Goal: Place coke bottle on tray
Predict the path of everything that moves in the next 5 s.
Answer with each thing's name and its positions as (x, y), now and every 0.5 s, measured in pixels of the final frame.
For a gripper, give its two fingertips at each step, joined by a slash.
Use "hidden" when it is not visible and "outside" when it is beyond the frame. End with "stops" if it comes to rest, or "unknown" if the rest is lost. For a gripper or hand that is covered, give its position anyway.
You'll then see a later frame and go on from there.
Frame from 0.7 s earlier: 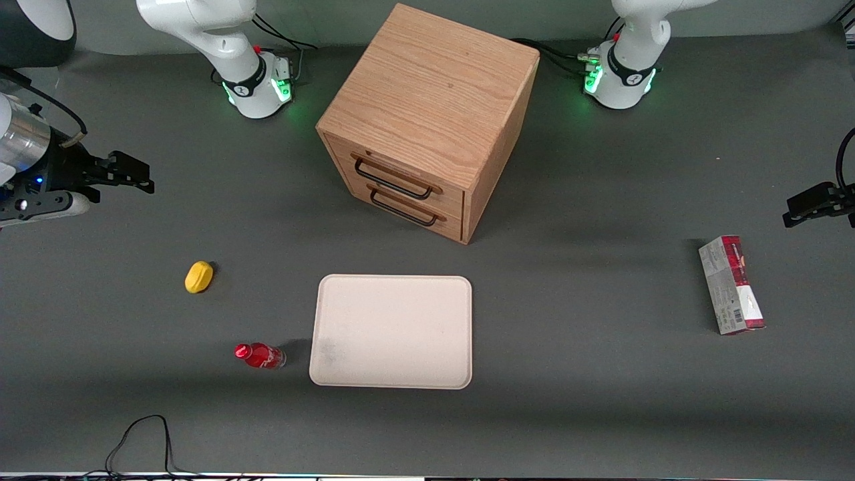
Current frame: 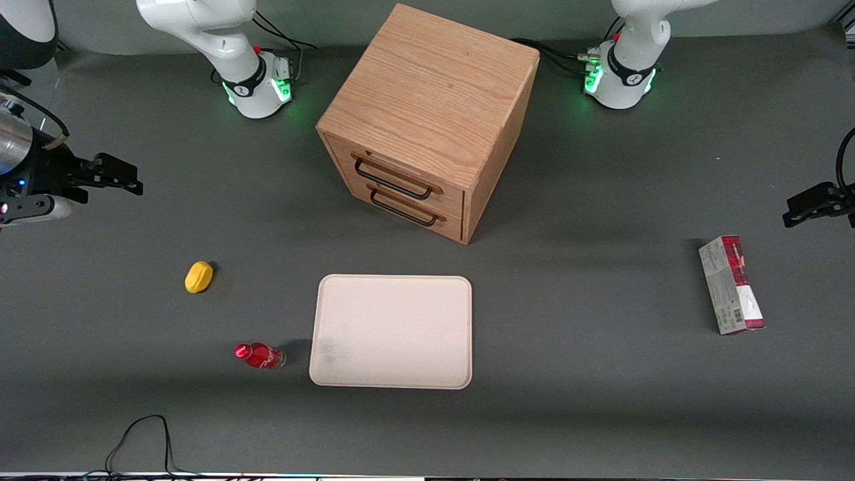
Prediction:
red coke bottle: (262, 355) (262, 355) (262, 355) (262, 355) (262, 355) (262, 355) (262, 355) (262, 355) (262, 355) (241, 330) (211, 286)
gripper: (91, 198)/(141, 191) (86, 199)/(137, 191) (85, 201)/(138, 192) (175, 242)/(226, 239) (180, 310)/(227, 310) (215, 347)/(257, 347) (221, 354)/(262, 353) (227, 354)/(260, 353) (241, 353)/(254, 353) (225, 332)/(239, 332) (167, 263)/(184, 263)

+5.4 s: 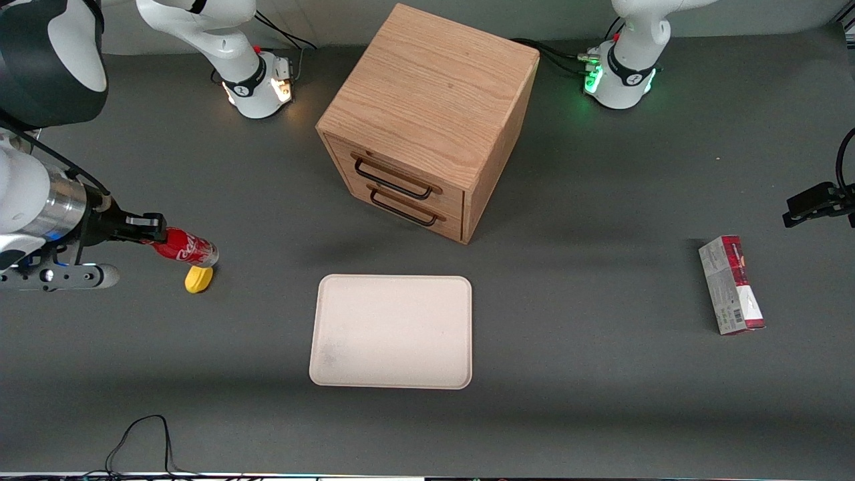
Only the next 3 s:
red coke bottle: (187, 247) (259, 294) (326, 346) (329, 351) (325, 349) stops
gripper: (148, 238)/(165, 238) (234, 289)/(250, 291) (307, 337)/(321, 339) (309, 340)/(322, 343) (310, 341)/(325, 344) (293, 340)/(334, 347) (262, 315)/(306, 322)

